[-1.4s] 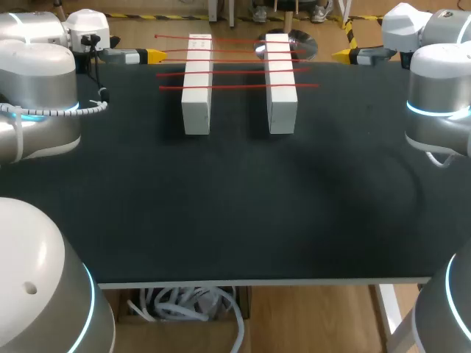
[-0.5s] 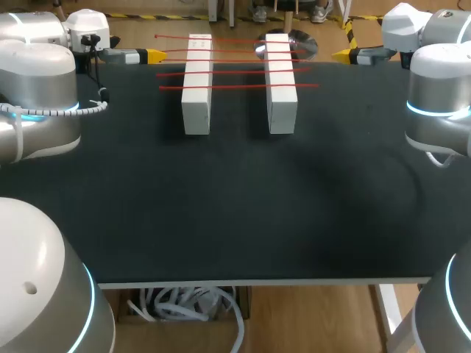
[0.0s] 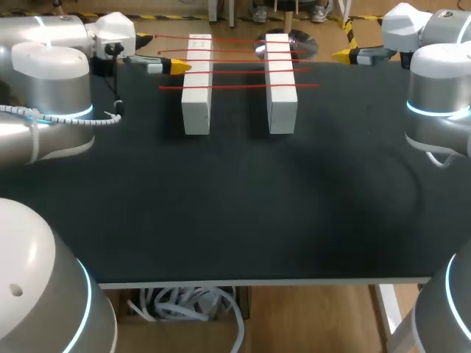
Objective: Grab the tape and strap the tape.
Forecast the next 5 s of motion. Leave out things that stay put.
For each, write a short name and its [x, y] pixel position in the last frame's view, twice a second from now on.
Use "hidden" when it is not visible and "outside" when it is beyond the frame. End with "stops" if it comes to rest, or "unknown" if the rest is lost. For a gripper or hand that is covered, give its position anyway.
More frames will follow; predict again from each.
robot's left gripper: [169, 50] [173, 50] [158, 51] [152, 56] [151, 69] [155, 81] [159, 87] stops

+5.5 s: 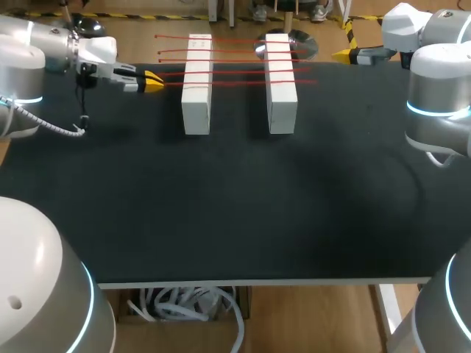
red zip tie: [238, 83] [235, 69] [236, 57] [237, 40] [239, 19] [243, 10] [247, 5] [250, 0] stops
robot's left gripper: [158, 82] [155, 62] [154, 47] [157, 34] [160, 20] [167, 10] [175, 6] stops
robot's right gripper: [357, 38] [357, 38] [357, 38] [357, 38] [357, 38] [357, 38] [357, 38] [357, 38] [357, 38] [350, 34] [341, 42]

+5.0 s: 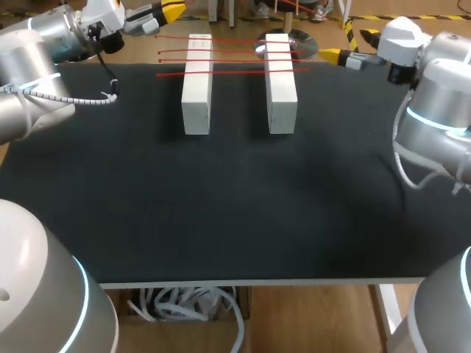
robot's right gripper: [341, 42] [333, 42] [328, 39] [324, 39] [333, 41] [345, 45] [337, 36] [341, 36] [346, 31] [348, 42] [327, 38]

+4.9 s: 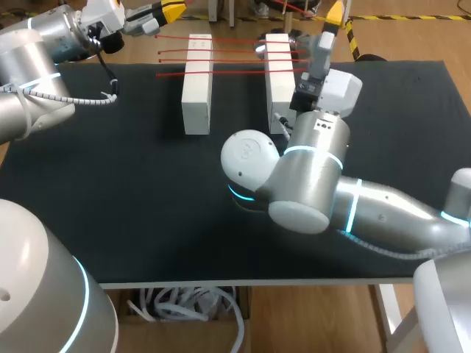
robot's right gripper: [329, 35] [341, 44] [339, 43] [342, 42] [342, 42] [342, 42] [345, 45] [337, 35] [344, 28] [325, 23] [323, 10]

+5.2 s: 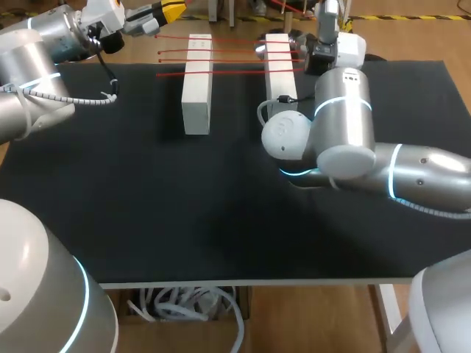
red zip tie: [250, 0] [250, 0] [250, 0] [261, 1] [263, 2] [263, 2] [263, 2] [259, 9] [255, 16] [255, 22] [255, 25]
robot's left gripper: [179, 6] [178, 6] [178, 6] [178, 6] [178, 6] [178, 6] [179, 3] outside outside outside outside
robot's right gripper: [320, 8] [317, 10] [317, 12] [318, 13] [318, 15] [317, 18] [317, 20] [317, 25] [320, 28] stops

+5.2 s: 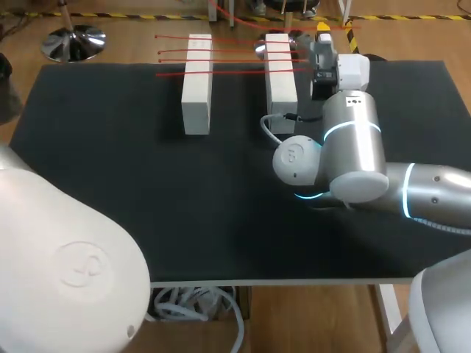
red zip tie: [255, 26] [256, 25] [258, 29] [256, 38] [252, 37] [249, 29] stops

